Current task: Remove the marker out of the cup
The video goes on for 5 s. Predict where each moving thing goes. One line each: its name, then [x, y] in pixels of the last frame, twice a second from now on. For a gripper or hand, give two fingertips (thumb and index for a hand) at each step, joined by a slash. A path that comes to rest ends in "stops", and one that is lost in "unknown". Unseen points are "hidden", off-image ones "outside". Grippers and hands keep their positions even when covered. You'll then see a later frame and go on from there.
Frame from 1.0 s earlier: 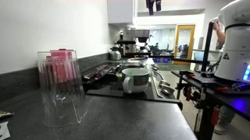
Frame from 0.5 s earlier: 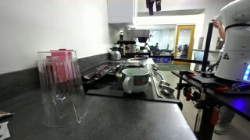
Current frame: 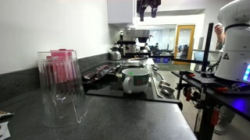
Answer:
green marker: [134, 80] [134, 80] [134, 80] [135, 80] [135, 80] [135, 80] [135, 79] [135, 77] [134, 66] [139, 56] [147, 63]
human hand: [219, 25]/[216, 24] [223, 31]/[219, 31] [225, 36]/[222, 35] [226, 38]/[224, 36] [227, 40]/[226, 38] [227, 41]/[227, 39] [228, 41]/[227, 39] [228, 39]/[227, 36] [227, 35]/[226, 33] outside outside
gripper: [141, 22]/[153, 19] [135, 41]/[152, 41] [135, 59]/[154, 58] [128, 67]/[145, 67] [125, 73]/[142, 74] [126, 76]/[140, 76] [132, 80]/[136, 80] [133, 79]/[137, 79] [131, 68]/[135, 69] [134, 55]/[138, 55] [145, 66]/[151, 67]

